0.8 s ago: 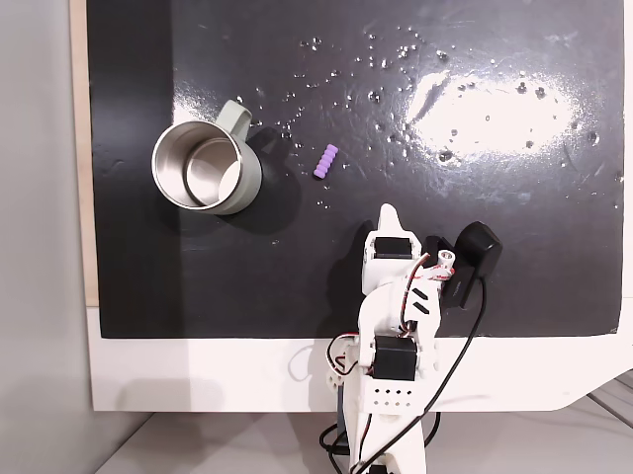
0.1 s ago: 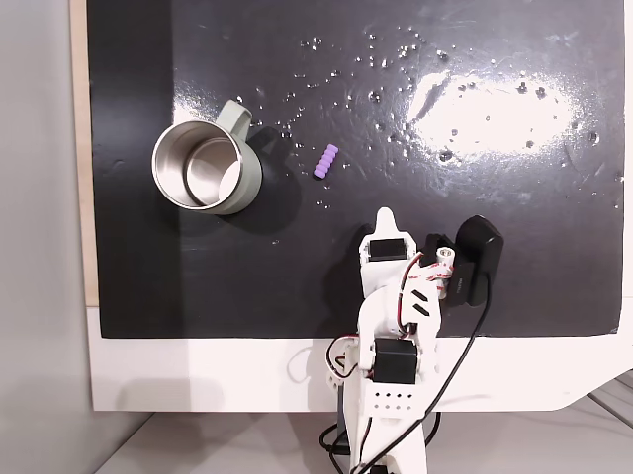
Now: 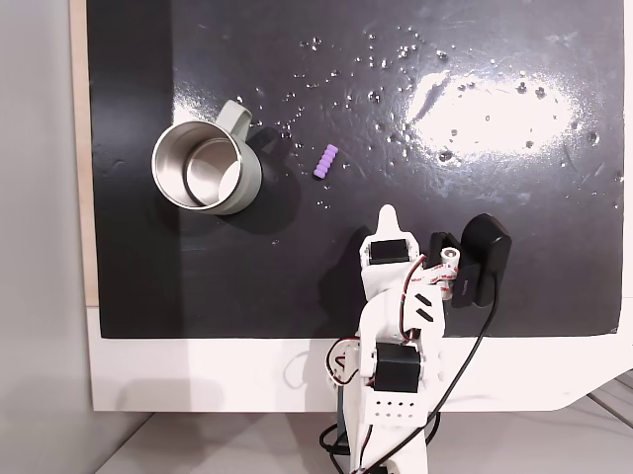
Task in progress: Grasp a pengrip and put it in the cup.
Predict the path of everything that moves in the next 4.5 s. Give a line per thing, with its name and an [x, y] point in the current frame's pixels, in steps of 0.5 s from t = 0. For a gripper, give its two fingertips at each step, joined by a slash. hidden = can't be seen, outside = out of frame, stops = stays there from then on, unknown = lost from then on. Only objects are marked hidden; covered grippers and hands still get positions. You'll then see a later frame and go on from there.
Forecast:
gripper: [394, 214]/[394, 214] [380, 173]/[380, 173] [359, 164]/[353, 154] [343, 172]/[323, 150] [334, 177]/[320, 163] [334, 177]/[333, 176] [307, 153]/[307, 152] [236, 150]/[235, 149] [199, 169]/[198, 169] [197, 172]/[166, 153]

